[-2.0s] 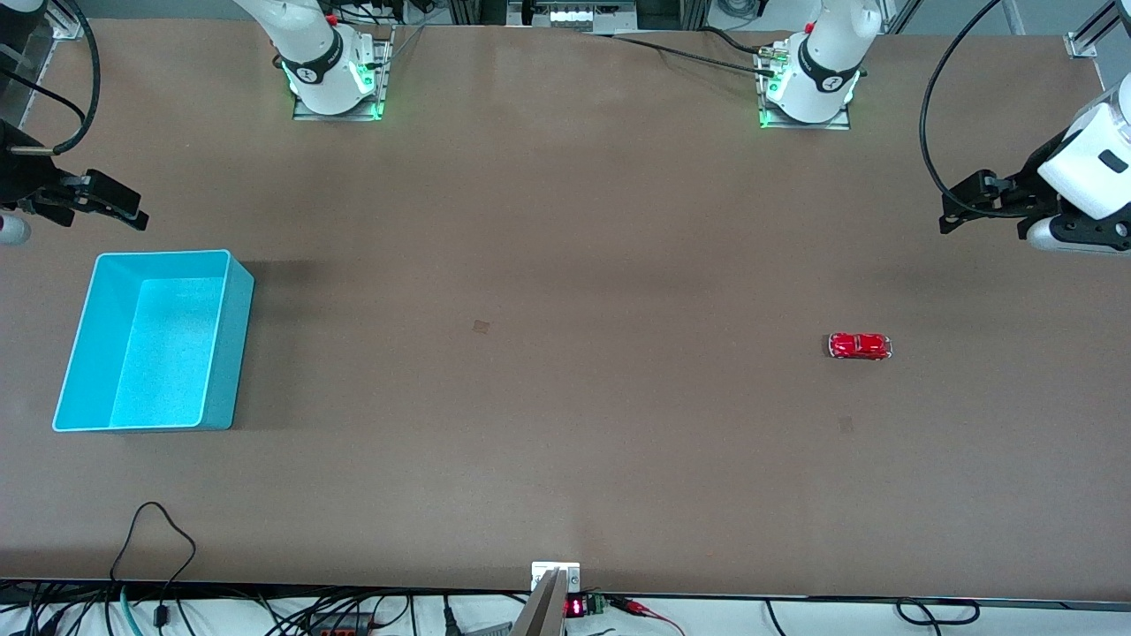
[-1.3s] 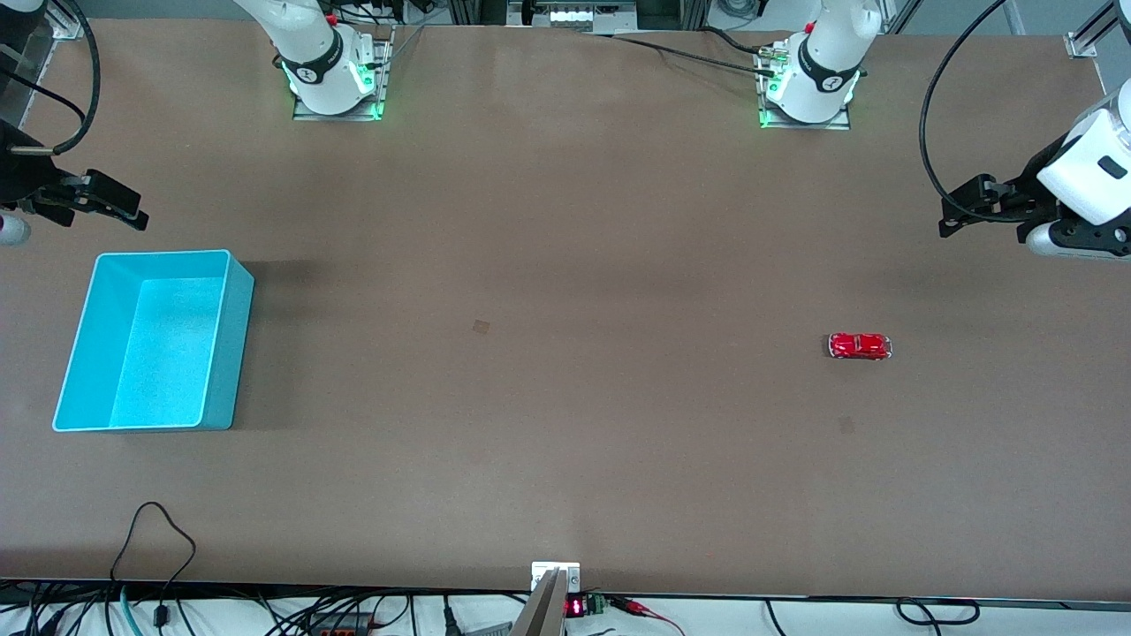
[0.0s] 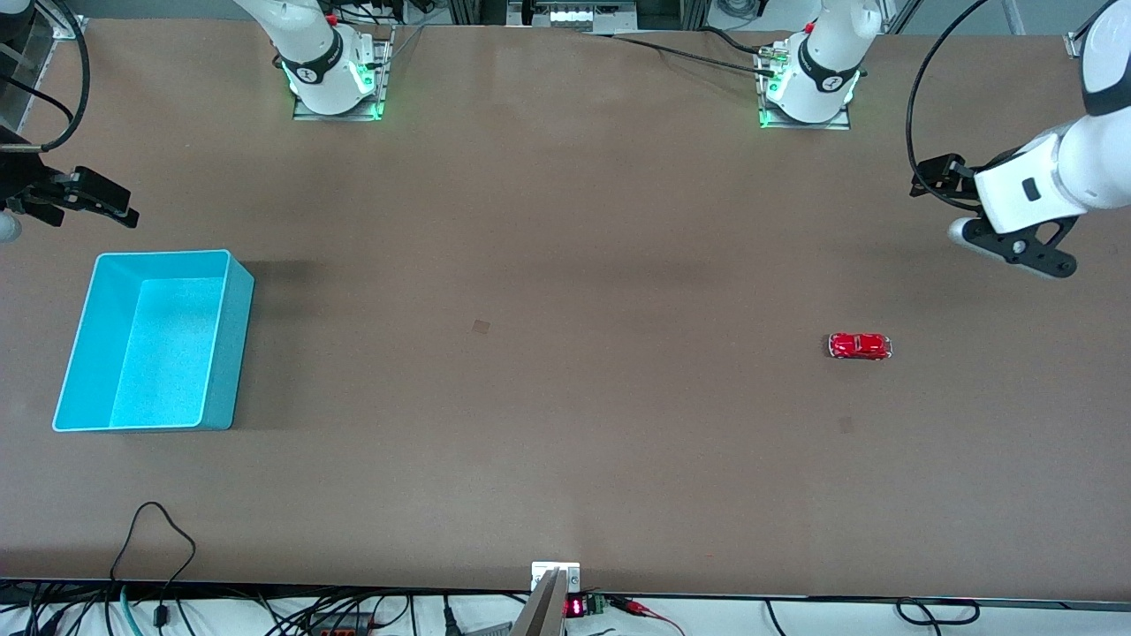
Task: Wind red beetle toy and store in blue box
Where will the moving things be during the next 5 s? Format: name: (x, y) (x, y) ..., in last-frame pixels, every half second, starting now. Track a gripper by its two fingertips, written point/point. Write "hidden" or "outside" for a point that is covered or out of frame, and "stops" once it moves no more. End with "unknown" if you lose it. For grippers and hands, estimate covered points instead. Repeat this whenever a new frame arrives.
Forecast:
red beetle toy car: (859, 346) (859, 346) (859, 346) (859, 346) (859, 346) (859, 346) (859, 346) (862, 346) (886, 346) (923, 346) (938, 346)
robot's left gripper: (918, 190)/(979, 213) (918, 247)/(961, 292) (908, 295)/(931, 345) (883, 314)/(894, 362) (868, 315)/(877, 361) (872, 323)/(878, 360) (871, 334)/(875, 353) (872, 333)/(875, 353) (901, 333)/(904, 352) (939, 333)/(943, 353) (955, 333)/(959, 353)

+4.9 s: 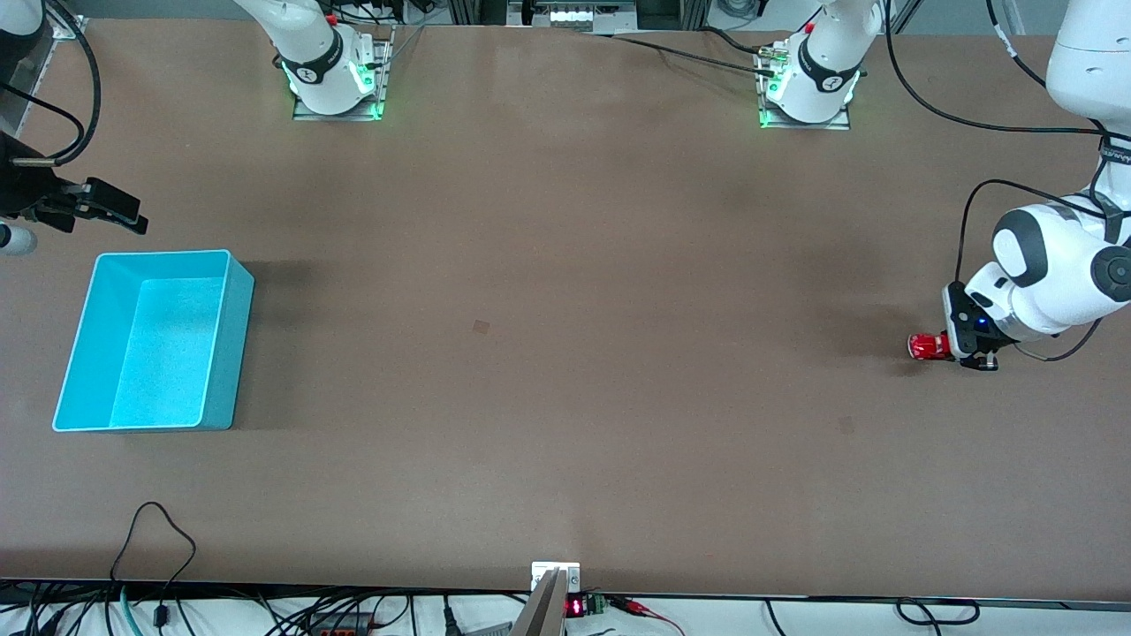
red beetle toy car: (938, 346) (937, 346) (828, 341) (619, 326) (407, 312) (301, 303) (285, 302) stops
robot's left gripper: (954, 333)/(958, 353) (955, 328)/(961, 357) (966, 311)/(975, 357) (984, 279)/(1000, 327) (1005, 237)/(1037, 281) (1025, 219)/(1071, 255) (1020, 233)/(1081, 261) (946, 229)/(1013, 249) (911, 220)/(980, 235) (933, 224)/(1005, 226) (929, 224)/(1000, 222)
robot's right gripper: (75, 226)/(141, 228) (75, 226)/(141, 228) (74, 226)/(141, 227) (74, 225)/(140, 227) (74, 225)/(140, 227) (74, 225)/(140, 227) (79, 227)/(146, 228) (120, 250)/(182, 249) (162, 281)/(219, 277) (193, 321)/(246, 305) (227, 320)/(264, 282)

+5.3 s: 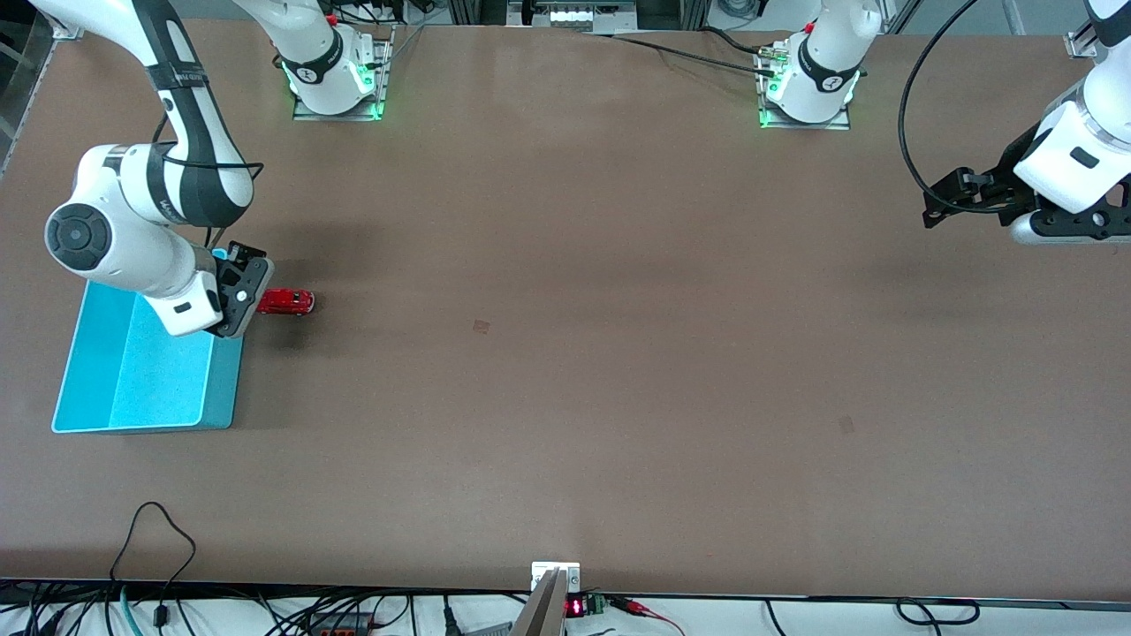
red beetle toy car: (285, 302) (285, 302) (285, 302) (285, 302) (285, 302) (285, 302) (264, 334) (234, 360) (162, 348) stops
robot's left gripper: (930, 221)/(1000, 218) (926, 218)/(996, 215) (920, 214)/(990, 212) (920, 212)/(991, 211) (921, 210)/(991, 208) stops
robot's right gripper: (241, 321)/(264, 275) (267, 318)/(278, 272) (280, 321)/(284, 277) (280, 320)/(282, 277) (287, 314)/(288, 276) (286, 316)/(288, 295) (288, 358)/(306, 338) (229, 373)/(254, 361) (151, 359)/(178, 350) (157, 348)/(181, 343) (160, 358)/(184, 355)

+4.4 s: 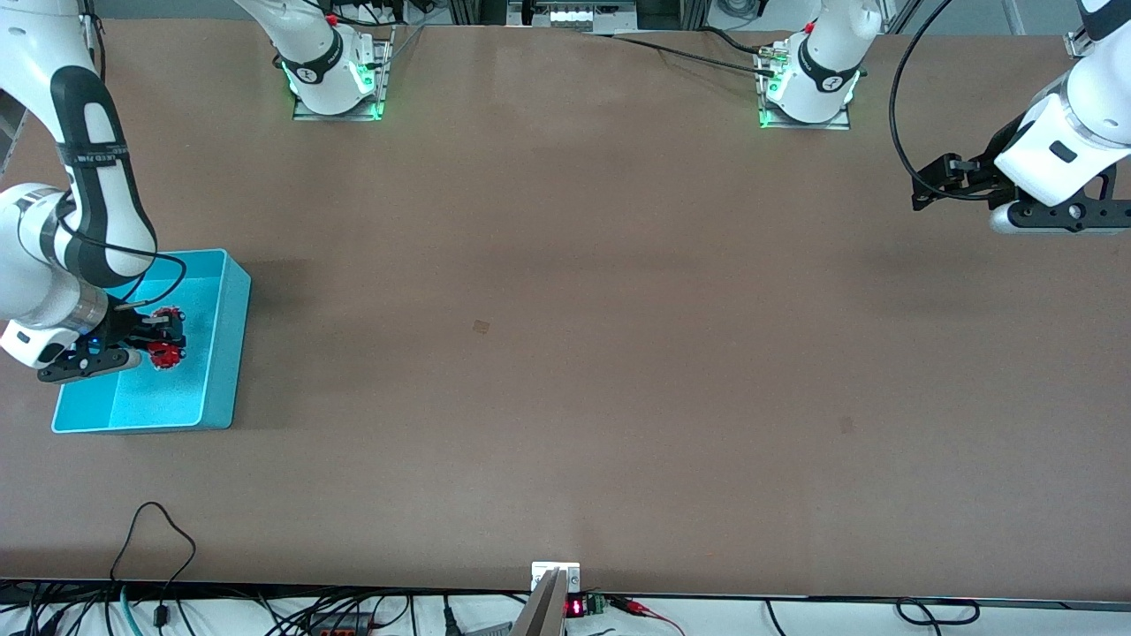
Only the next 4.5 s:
robot's right gripper: (156, 347)/(181, 342) (160, 357)/(184, 354) (154, 362)/(185, 357) (124, 374)/(176, 364) (113, 367)/(172, 351) (120, 288)/(178, 282) (17, 237)/(90, 239) (48, 234)/(117, 239) (57, 218)/(124, 221) (64, 208)/(133, 209)

